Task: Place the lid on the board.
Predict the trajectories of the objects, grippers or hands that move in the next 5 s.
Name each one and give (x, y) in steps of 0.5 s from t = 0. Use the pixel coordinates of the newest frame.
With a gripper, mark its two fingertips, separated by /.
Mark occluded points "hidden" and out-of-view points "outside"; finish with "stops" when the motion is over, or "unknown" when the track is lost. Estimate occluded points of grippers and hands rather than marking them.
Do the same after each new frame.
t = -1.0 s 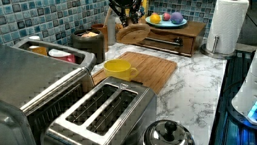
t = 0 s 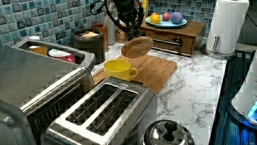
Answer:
round wooden lid: (137, 46) (146, 47) (145, 45) (142, 43) (141, 47) (146, 53) (148, 57) stops
black robot gripper: (131, 40)/(139, 37) (140, 41)/(148, 40) (140, 40)/(147, 40) (138, 40)/(146, 39) (137, 43)/(145, 43) (139, 48)/(152, 47) (139, 50)/(157, 48) (139, 50)/(160, 48) (139, 48)/(159, 46) (138, 47)/(159, 45) (137, 48)/(157, 46)

